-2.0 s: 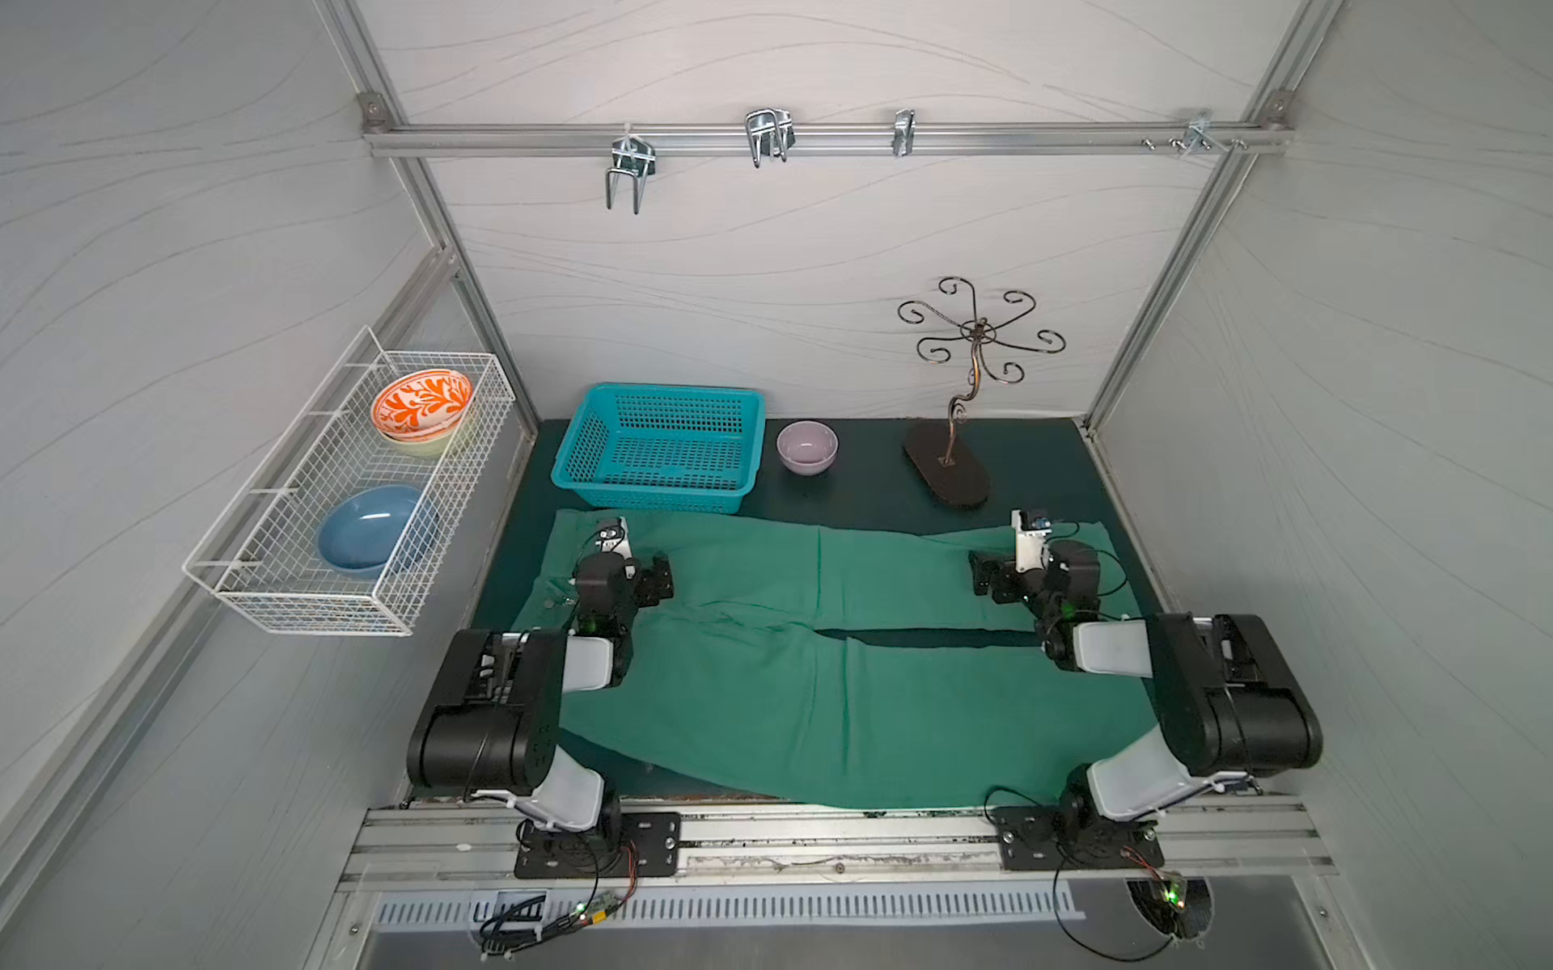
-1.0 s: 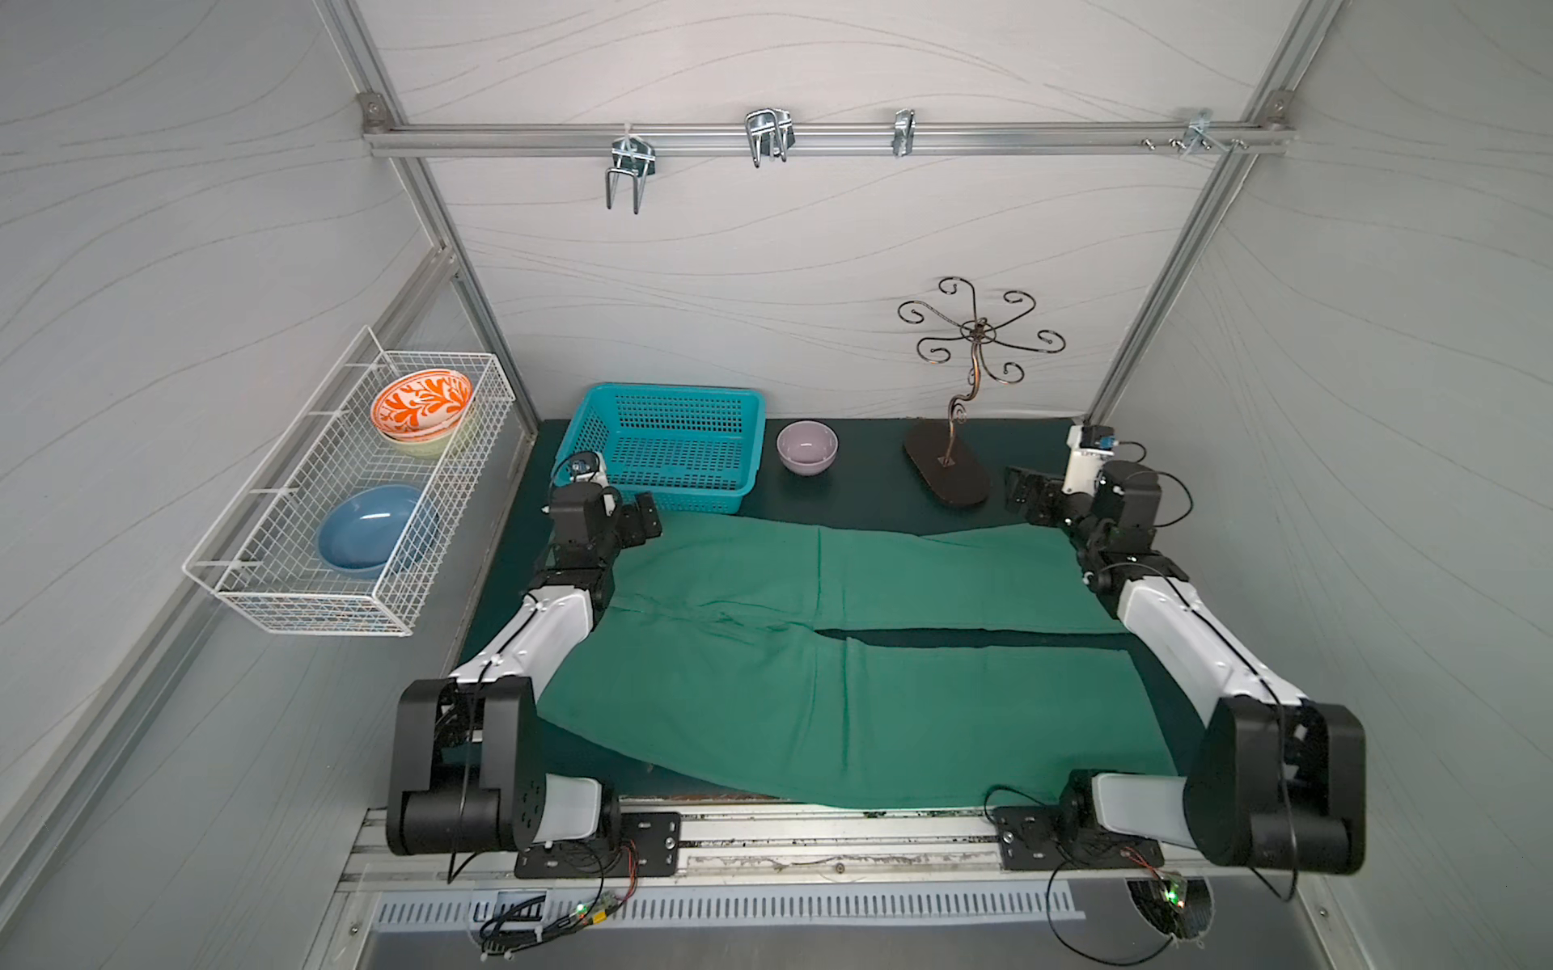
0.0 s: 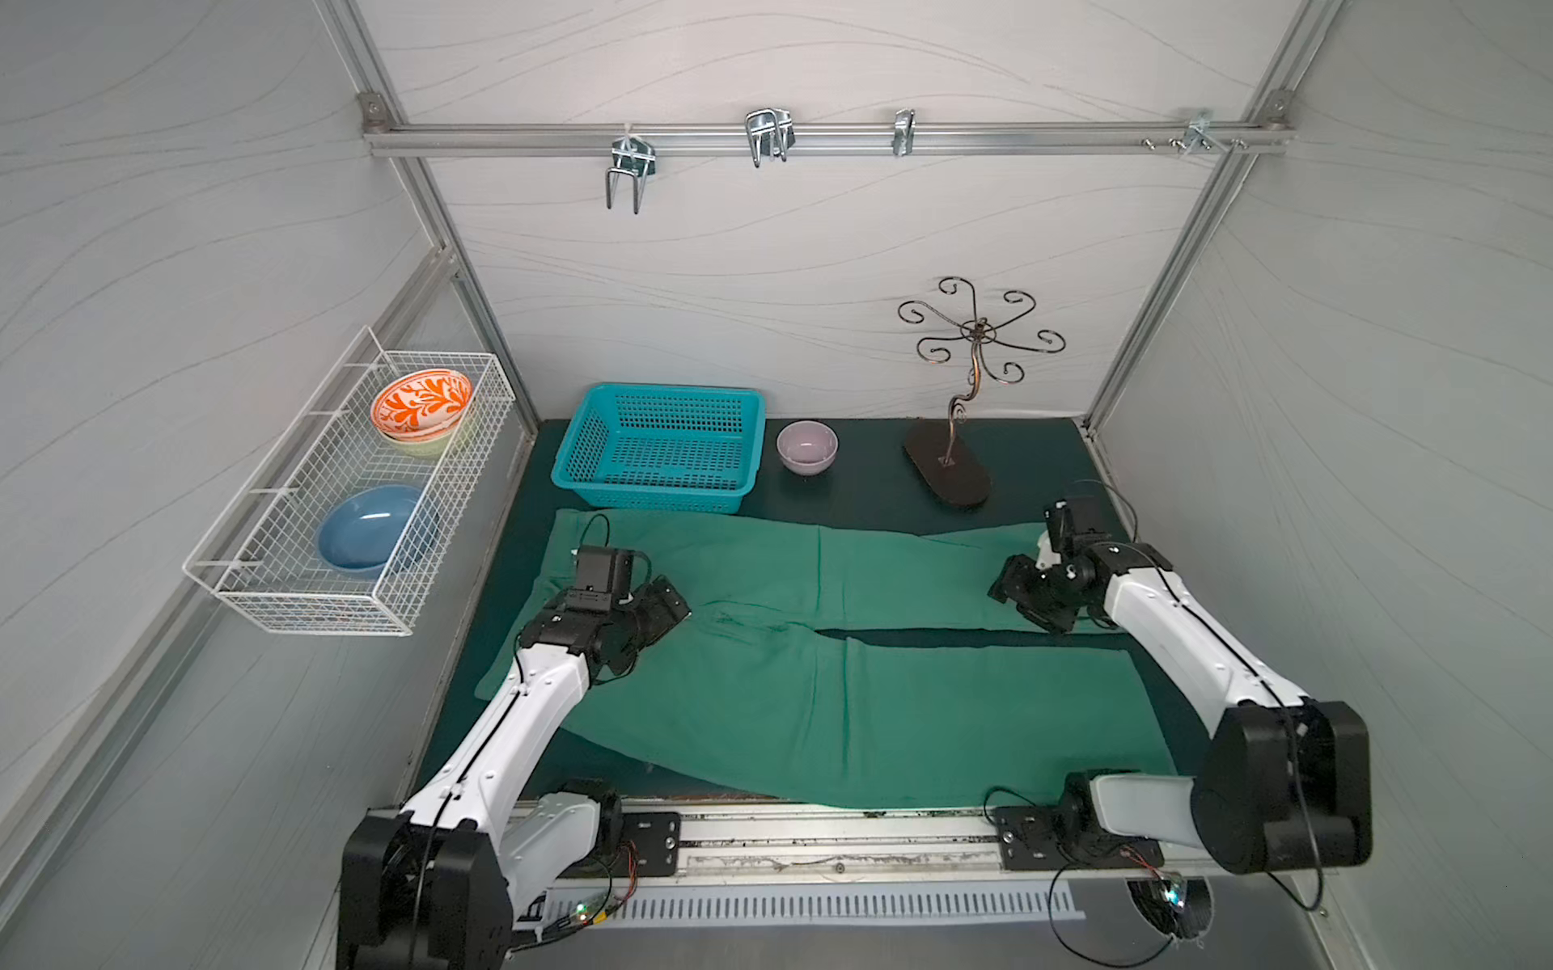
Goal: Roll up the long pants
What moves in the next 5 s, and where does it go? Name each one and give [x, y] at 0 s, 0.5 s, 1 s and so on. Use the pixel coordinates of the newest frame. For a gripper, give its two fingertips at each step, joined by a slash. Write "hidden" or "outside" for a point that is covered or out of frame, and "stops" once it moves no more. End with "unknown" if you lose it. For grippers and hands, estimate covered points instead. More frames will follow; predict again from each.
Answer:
robot's left gripper: [641, 637]/[685, 602] [629, 663]/[674, 619] [598, 675]/[647, 629] [575, 694]/[616, 651] [572, 696]/[611, 656] [550, 713]/[592, 667] [521, 743]/[549, 698] [545, 742]/[560, 709] [558, 713]/[558, 713] [549, 731]/[561, 708] [545, 721]/[558, 699]
robot's right gripper: [991, 592]/[1024, 611] [974, 674]/[1015, 693] [991, 670]/[1024, 698] [1001, 633]/[1033, 655] [996, 657]/[1033, 674] [1020, 644]/[1053, 664] [1013, 613]/[1050, 637] [1013, 619]/[1050, 645] [1020, 627]/[1056, 655] stops

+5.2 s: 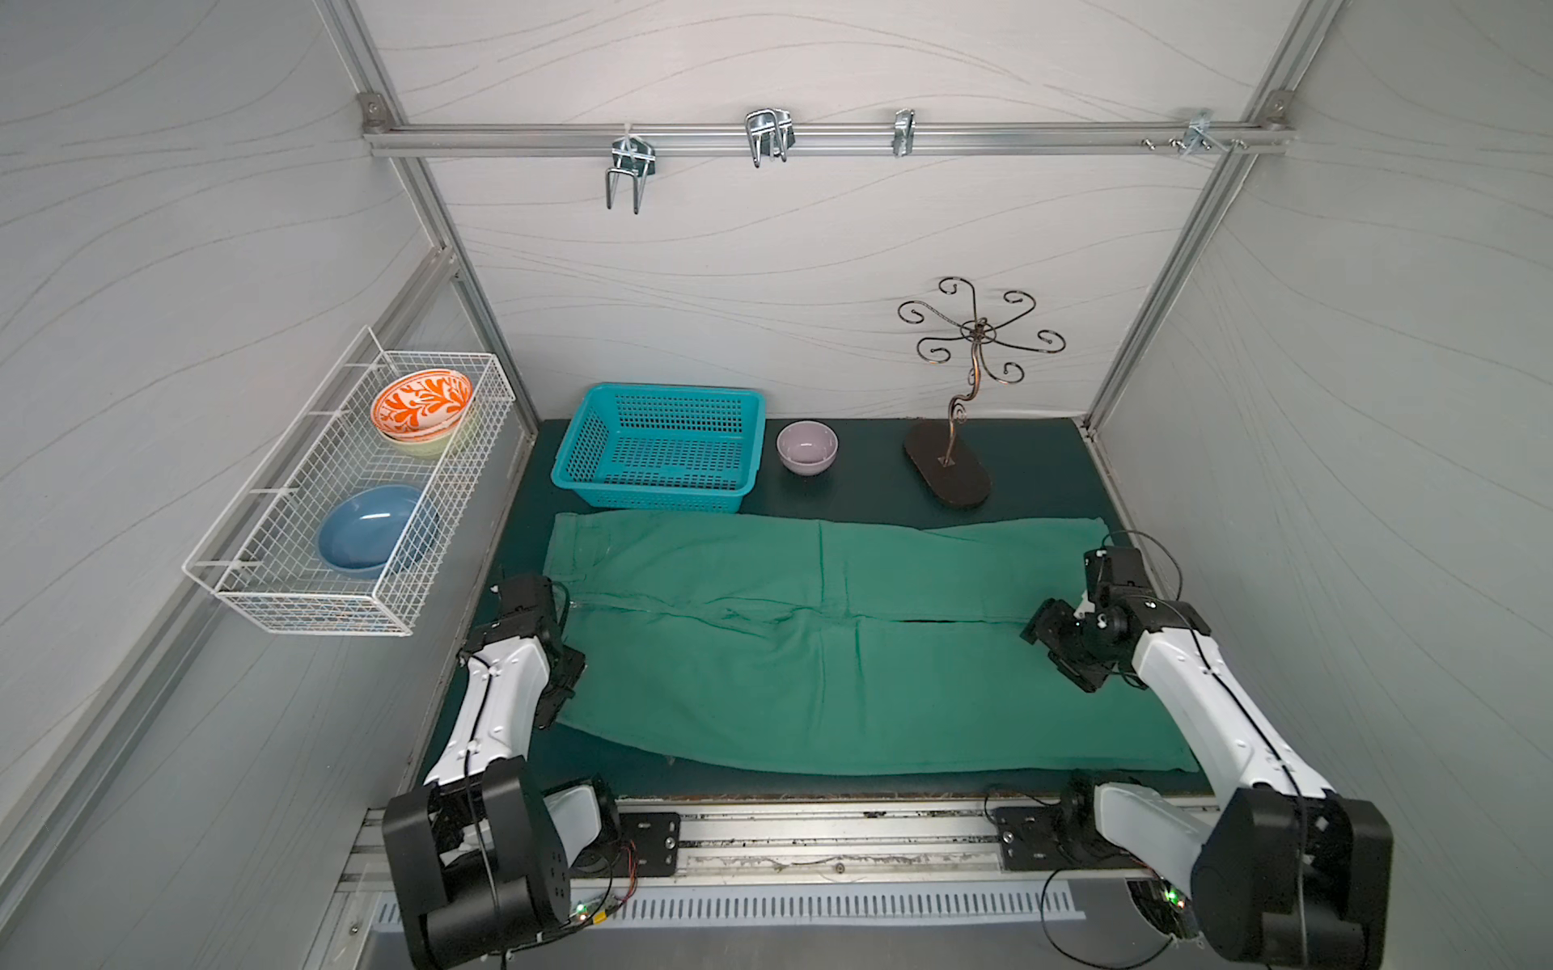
green long pants: [852, 643] [852, 643] [852, 643] [852, 643] [850, 641] [845, 631] [836, 614] [833, 592] [832, 575] [835, 567] [840, 564]
robot's left gripper: [540, 715]/[558, 687] [551, 721]/[565, 700] [560, 703]/[561, 702] [560, 703]/[561, 701] [561, 703]/[561, 701] [564, 699]/[565, 698] [582, 671]/[583, 670] [584, 604]/[584, 602] [582, 563]/[582, 562] [595, 515]/[596, 513] [611, 500]/[611, 499]
robot's right gripper: [1025, 635]/[1060, 665] [1026, 638]/[1061, 669] [1065, 672]/[1095, 715] [1083, 720]/[1099, 767] [1079, 729]/[1083, 745] [1075, 657]/[1075, 658] [1068, 615]/[1069, 617] [1075, 570]/[1076, 571] [1070, 526]/[1071, 527] [1069, 506]/[1069, 507] [1064, 513]/[1064, 514]

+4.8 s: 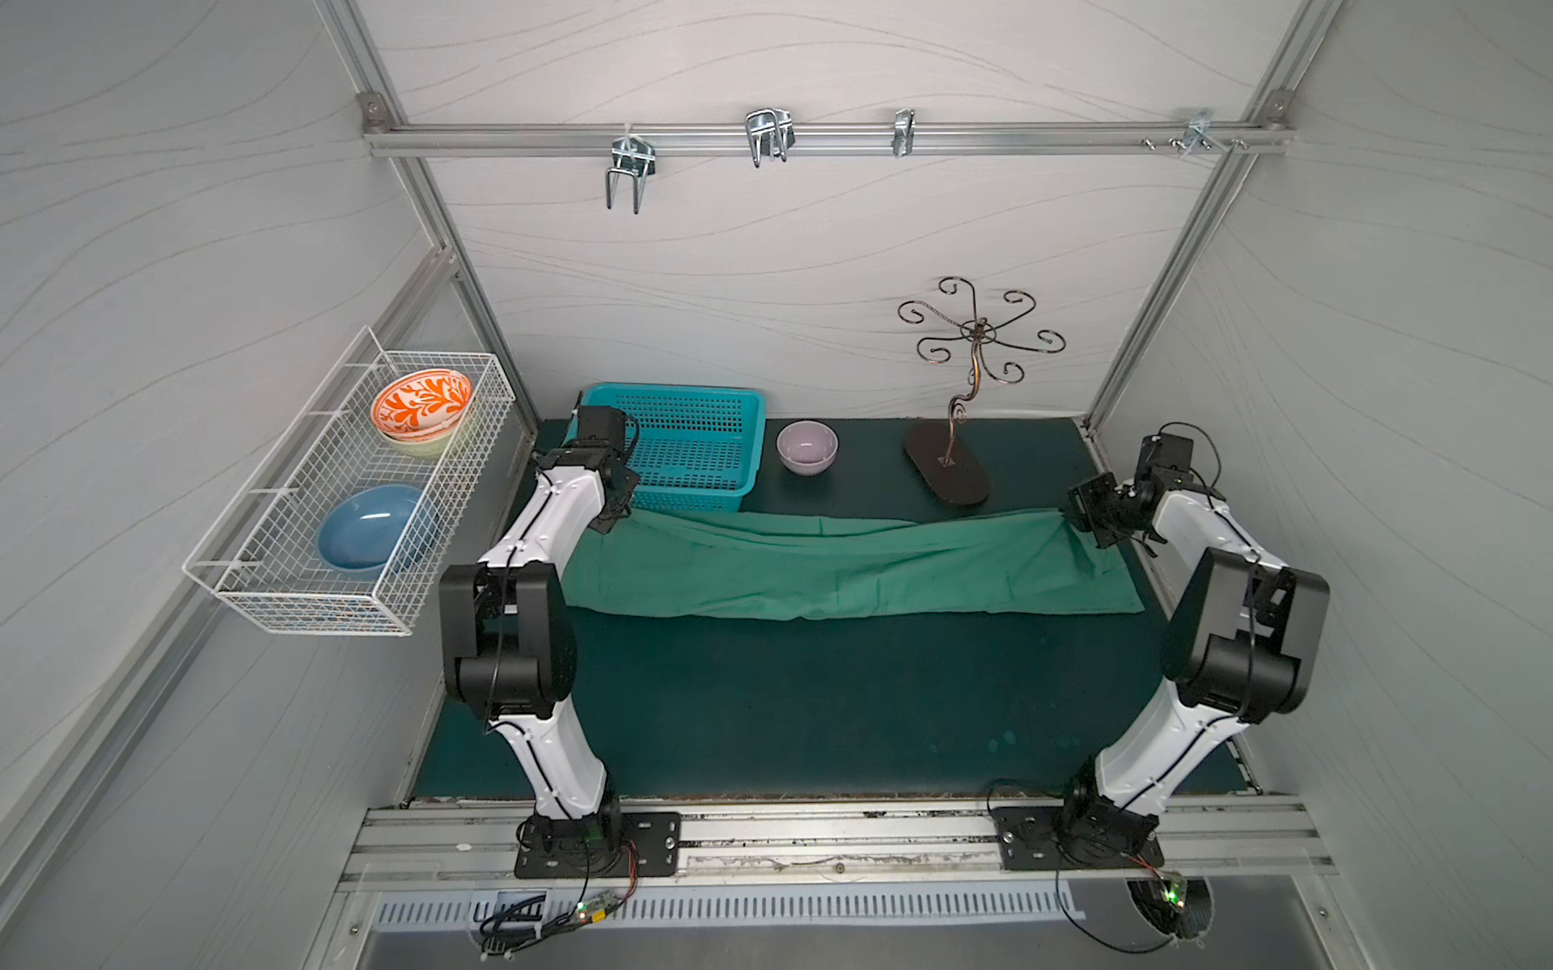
green long pants: [840, 565] [840, 563] [840, 563] [840, 563] [840, 563] [840, 563] [840, 563] [839, 563] [836, 566] [824, 580] [812, 594]
robot's left gripper: [606, 505]/[606, 504] [616, 496]/[620, 491] [613, 488]/[642, 458] [613, 608]/[630, 588] [605, 638]/[617, 619] [616, 628]/[630, 606] [609, 603]/[623, 581] [611, 602]/[627, 577] [616, 601]/[617, 600] [582, 670]/[584, 668] [603, 648]/[624, 632]
robot's right gripper: [1064, 510]/[1065, 511] [1065, 505]/[1072, 522] [1070, 490]/[1092, 522] [910, 558]/[939, 563] [891, 582]/[920, 583] [920, 582]/[951, 585] [939, 580]/[969, 586] [954, 575]/[984, 583] [985, 563]/[1014, 575] [1049, 561]/[1080, 584] [1086, 571]/[1108, 595]

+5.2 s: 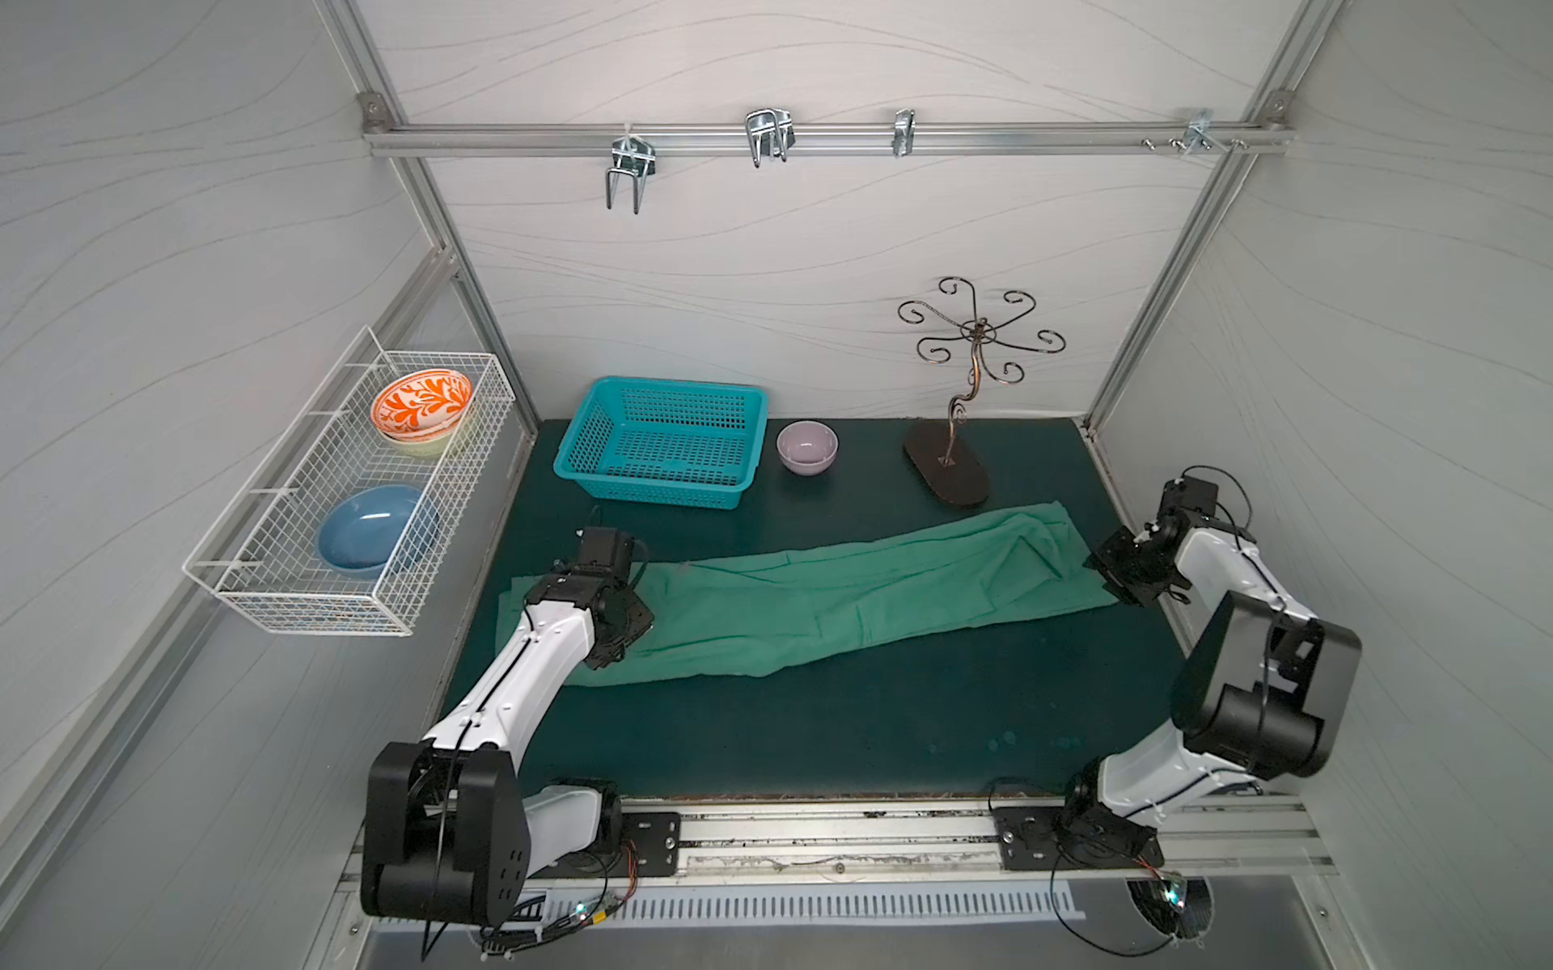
robot's right gripper: [1088, 565]/[1106, 585] [1060, 549]/[1083, 571] [1052, 547]/[1073, 570] [1060, 537]/[1060, 537] [1040, 486]/[1062, 493] [1094, 496]/[1119, 517] [1093, 519]/[1105, 554] [1074, 522]/[1077, 538] [1049, 460]/[1058, 484] [1089, 511]/[1108, 535] [1087, 543]/[1100, 559]

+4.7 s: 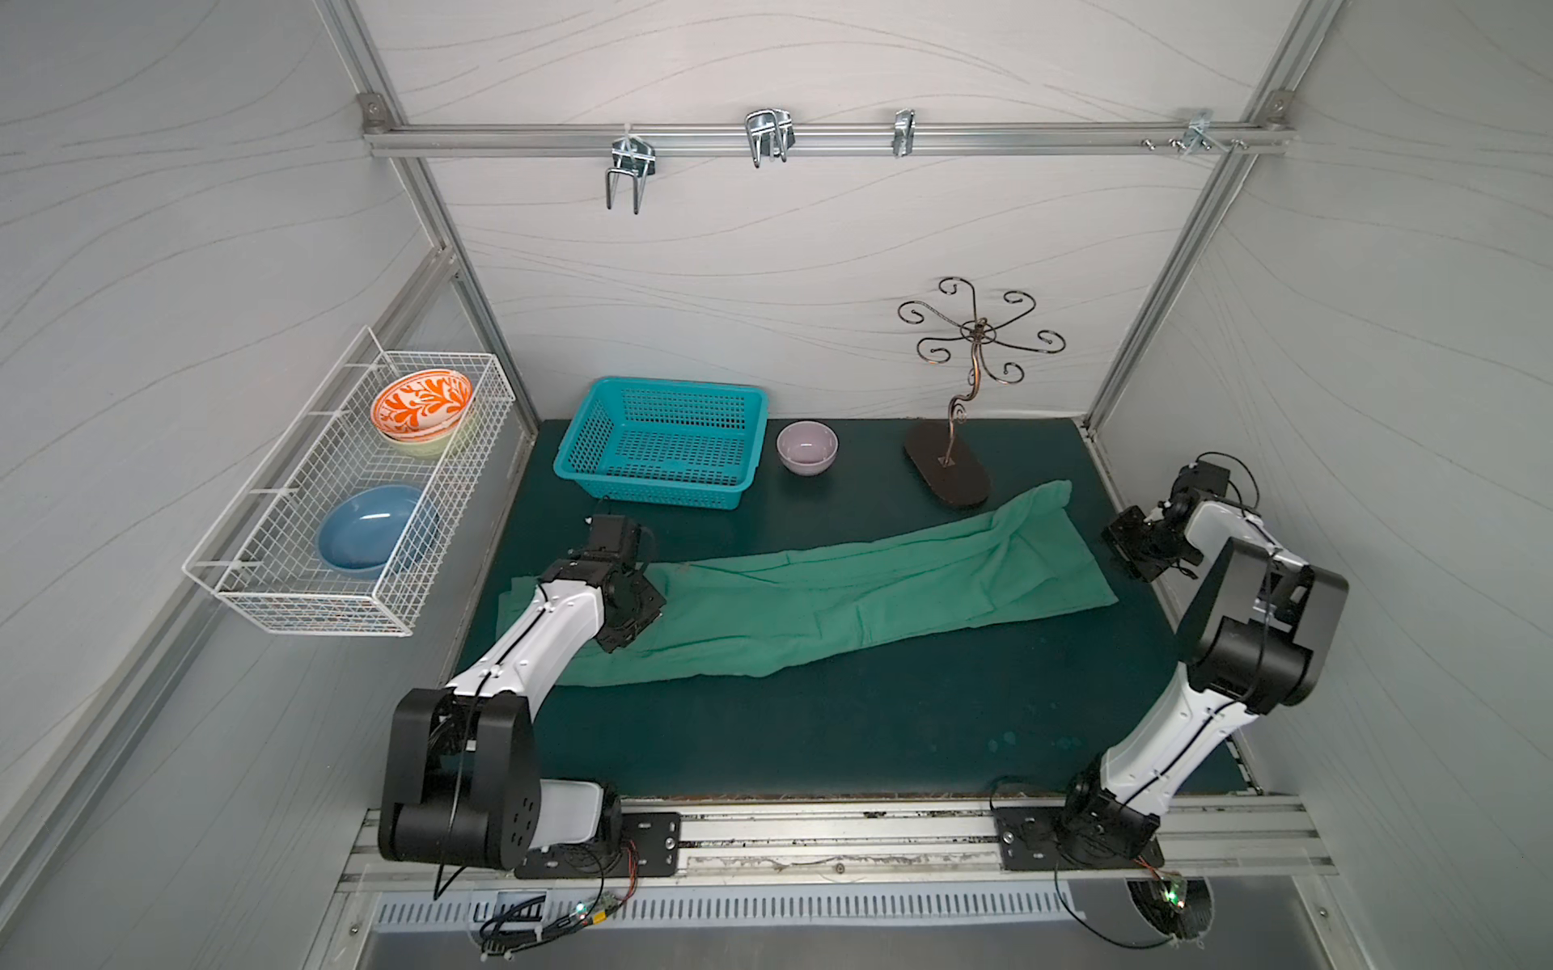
robot's left gripper: [635, 625]/[646, 615] [635, 625]/[646, 615] [633, 626]/[645, 616] [629, 629]/[642, 619] [629, 630]/[642, 619] [635, 622]/[649, 611] [692, 601]/[724, 578] [725, 584]/[752, 563] [739, 572]/[744, 569] [730, 547]/[730, 547] [710, 547]/[734, 529]
robot's right gripper: [1093, 541]/[1107, 559] [1083, 547]/[1095, 563] [1086, 557]/[1086, 558] [1143, 526]/[1144, 526] [1144, 571]/[1149, 576] [1063, 516]/[1091, 536] [1044, 501]/[1073, 523] [1047, 519]/[1074, 542] [1086, 509]/[1112, 535] [1090, 511]/[1114, 537] [1066, 518]/[1091, 541]

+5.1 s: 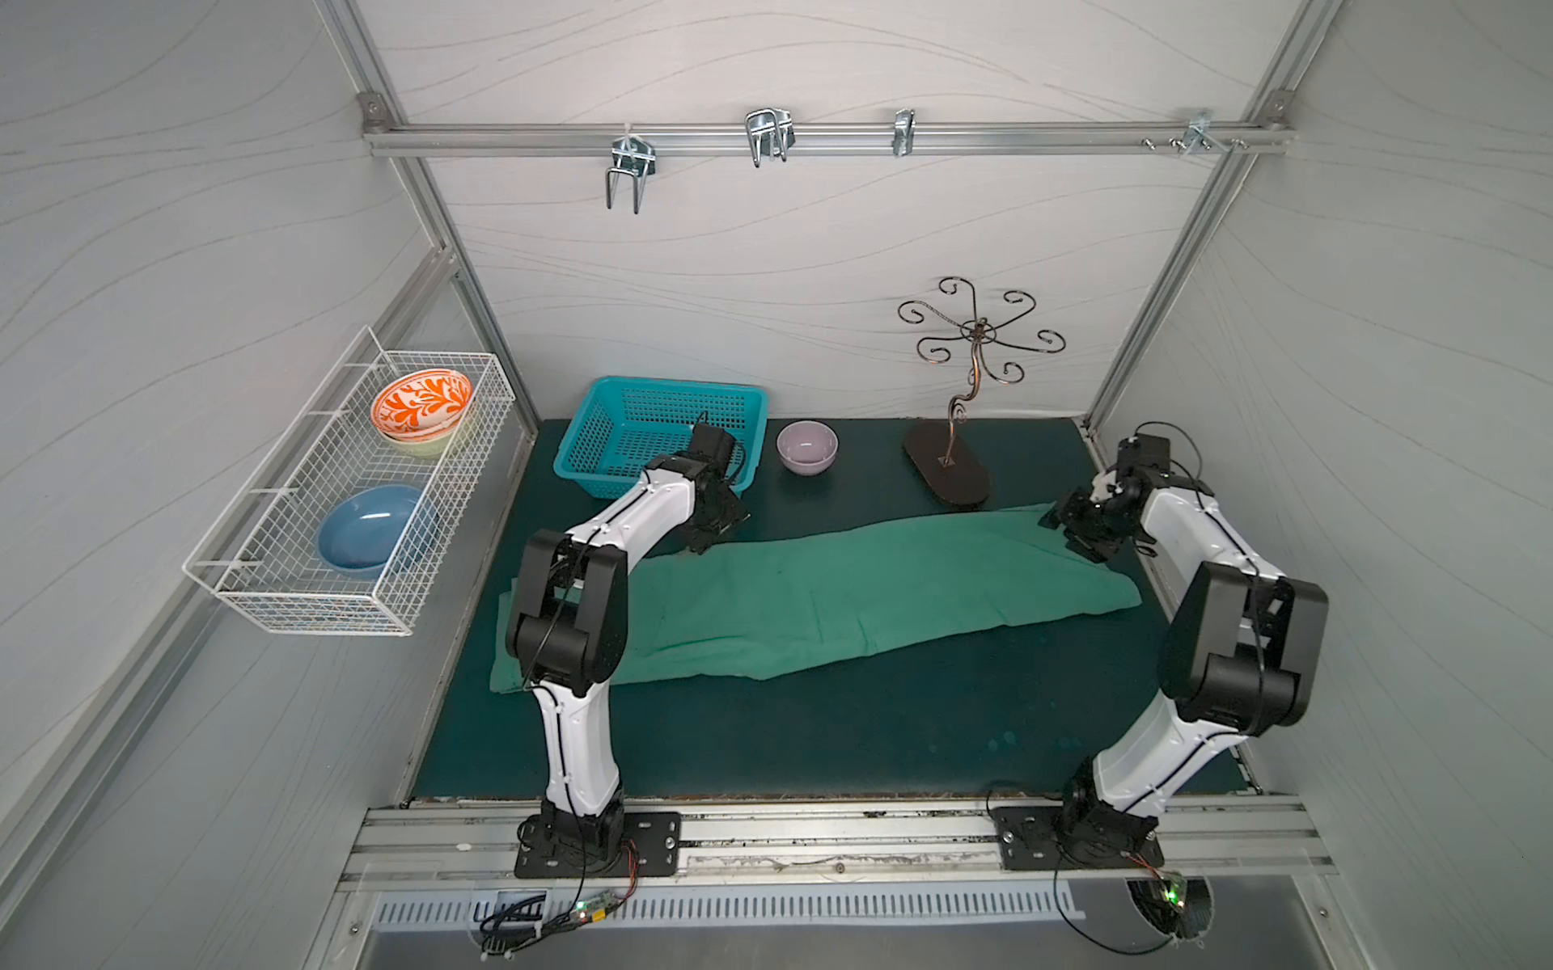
robot's left gripper: [709, 540]/[734, 522] [667, 623]/[690, 602] [631, 653]/[652, 630] [628, 658]/[647, 635] [622, 664]/[641, 643] [617, 670]/[636, 649] [617, 641]/[638, 621] [607, 653]/[626, 632] [605, 652]/[627, 630] [616, 607]/[641, 588] [613, 631]/[635, 610]
robot's right gripper: [1042, 523]/[1067, 543] [1031, 546]/[1062, 562] [1071, 518]/[1098, 530] [1067, 509]/[1095, 519] [1074, 514]/[1075, 515] [1073, 493]/[1085, 497] [1034, 507]/[1066, 524] [1013, 553]/[1046, 570] [1074, 591]/[1109, 616] [1006, 545]/[1039, 562] [1026, 563]/[1057, 583]

